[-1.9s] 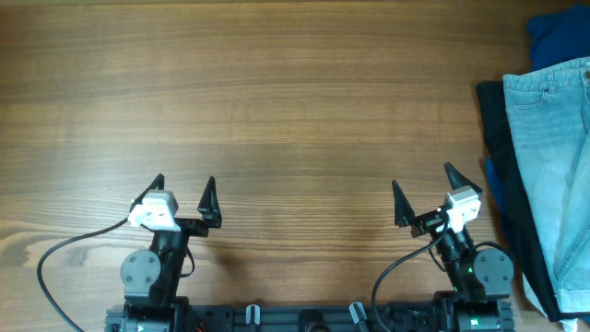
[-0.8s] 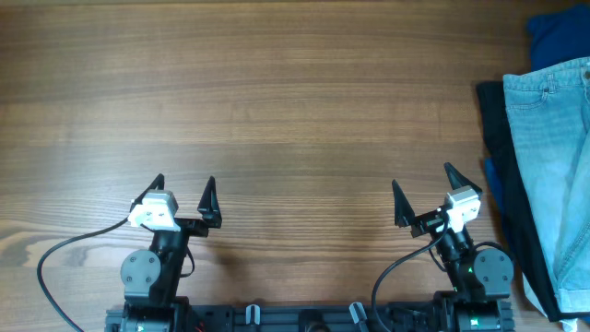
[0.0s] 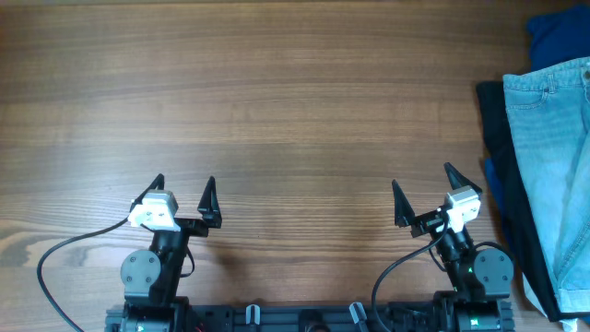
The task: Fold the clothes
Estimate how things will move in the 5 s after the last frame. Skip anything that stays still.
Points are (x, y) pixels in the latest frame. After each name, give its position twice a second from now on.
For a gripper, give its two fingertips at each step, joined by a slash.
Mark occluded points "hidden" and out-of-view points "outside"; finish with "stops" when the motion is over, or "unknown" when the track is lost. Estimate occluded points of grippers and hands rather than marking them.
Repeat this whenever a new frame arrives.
robot's left gripper: (161, 177)/(209, 178) (161, 177)/(209, 178) (161, 177)/(209, 178) (161, 177)/(209, 178) (161, 177)/(209, 178) (161, 175)/(208, 173) (156, 159)/(205, 149) (157, 156)/(207, 146) stops
robot's right gripper: (396, 181)/(444, 165) (396, 181)/(444, 165) (396, 181)/(444, 165) (396, 181)/(444, 165) (396, 181)/(443, 165) (402, 166)/(450, 153) (410, 129)/(459, 123) (493, 93)/(549, 108) (505, 112)/(547, 127) (507, 133)/(544, 146) (511, 135)/(546, 148)

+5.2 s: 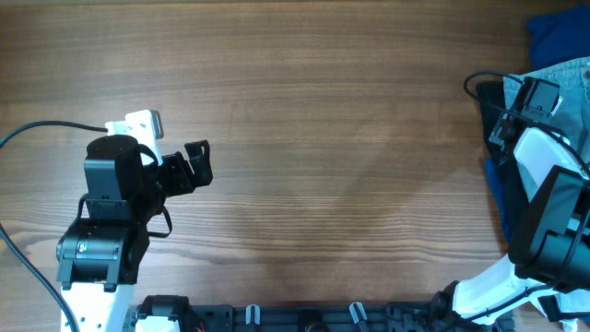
light blue denim shorts: (559, 173) (559, 173) (559, 173) (561, 170) (559, 172) (559, 172) (559, 172) (559, 172) (561, 168) (539, 157) (377, 167)
robot's right gripper: (513, 132)/(546, 145) (509, 131)/(538, 142) (521, 137)/(522, 137) (528, 121)/(530, 122) (525, 116)/(531, 118) (508, 118)/(527, 124) (505, 122)/(523, 129) (517, 127)/(517, 127) (530, 111)/(530, 111) (477, 79)/(477, 79) (318, 134)/(335, 116)

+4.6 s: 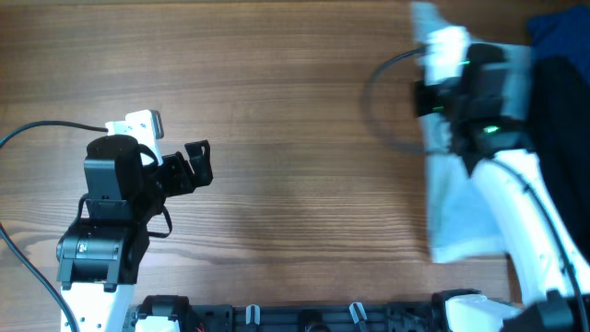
light blue denim shorts: (479, 148) (340, 174) (293, 183) (293, 183) (295, 183) (300, 179) (302, 178) (302, 178) (302, 178) (304, 176) (309, 167)
robot's left gripper: (157, 154)/(207, 145) (157, 154)/(207, 145) (166, 164)/(208, 156) (191, 176)/(221, 168) (197, 186)/(227, 177) stops
robot's right gripper: (417, 70)/(417, 70) (315, 137)/(335, 118) (355, 170)/(386, 156) (359, 186)/(392, 171) (376, 197)/(386, 193) (389, 151)/(389, 151) (391, 86)/(426, 79) (385, 175)/(416, 165) (393, 191)/(393, 191) (399, 69)/(407, 70) (411, 107)/(459, 111)

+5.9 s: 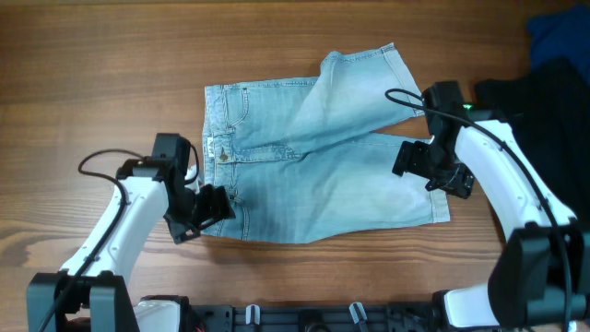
light blue denim shorts: (319, 153) (319, 153) (319, 150) (311, 146) (292, 146) (289, 149) (287, 150) (285, 150) (282, 151) (278, 148) (265, 133)
robot's left gripper: (200, 232)/(231, 215) (210, 231)/(232, 210) (215, 224)/(221, 219) (200, 191)/(200, 190) (174, 198)/(174, 198) (175, 207)/(176, 206) (177, 214)/(177, 214) (166, 220)/(166, 220) (150, 189)/(150, 189) (151, 163)/(151, 162) (143, 123)/(148, 117)
robot's right gripper: (403, 175)/(447, 191) (404, 173)/(449, 190) (404, 174)/(449, 191) (405, 182)/(450, 199) (382, 218)/(421, 237) (377, 221)/(393, 232) (386, 224)/(386, 224) (412, 198)/(412, 198) (417, 155)/(417, 156) (400, 141)/(401, 141) (377, 87)/(388, 90)

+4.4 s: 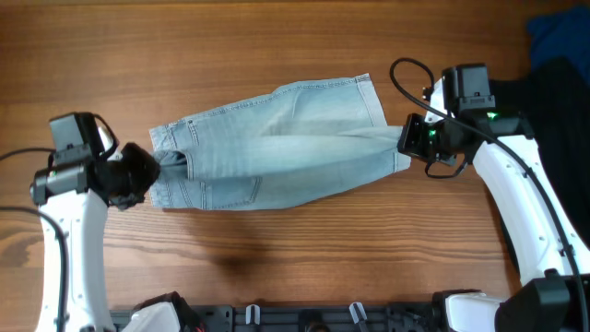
light blue denim shorts: (280, 151) (268, 136) (260, 126) (259, 126) (258, 126) (272, 128) (296, 133) (320, 138) (329, 142) (318, 148) (314, 151)
robot's left gripper: (152, 172)/(153, 171) (149, 133)/(149, 133) (142, 146)/(166, 113) (149, 170)/(176, 138) (148, 173)/(178, 143) (147, 181)/(178, 150) (168, 168)/(196, 139) (215, 160)/(240, 140) (234, 158)/(236, 157) (185, 178)/(201, 155) (176, 155)/(199, 131)
robot's right gripper: (403, 144)/(403, 144) (387, 113)/(388, 113) (361, 97)/(396, 109) (365, 128)/(401, 140) (357, 139)/(377, 150) (391, 162)/(392, 163) (427, 173)/(429, 174) stops

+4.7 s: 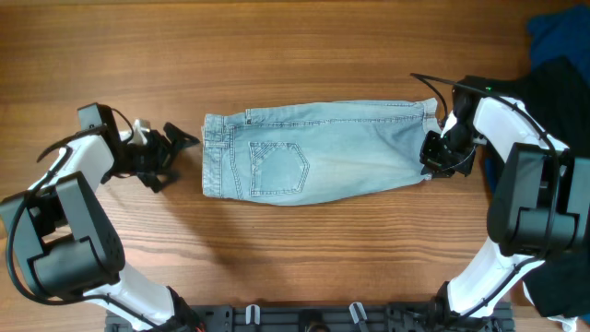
light blue denim shorts: (313, 151) (314, 151) (314, 151) (314, 151) (314, 151) (315, 152) (316, 153) (315, 154) (296, 162) (260, 157) (245, 149)
robot's left gripper: (174, 170)/(193, 140) (188, 149)/(212, 130) (194, 132)/(208, 116) (202, 137)/(220, 119) (191, 145)/(219, 124) (202, 146)/(226, 129) (208, 151)/(229, 137) (210, 151)/(220, 144) (189, 172)/(190, 171) (159, 133)/(160, 132) (166, 117)/(167, 116)
robot's right gripper: (427, 174)/(429, 175) (427, 174)/(430, 175) (428, 174)/(430, 175) (428, 175)/(430, 176) (428, 175)/(430, 176) (428, 176)/(431, 178) (428, 177)/(433, 179) (426, 177)/(439, 182) (445, 126)/(459, 132) (350, 140)/(350, 140) (279, 175)/(279, 175)

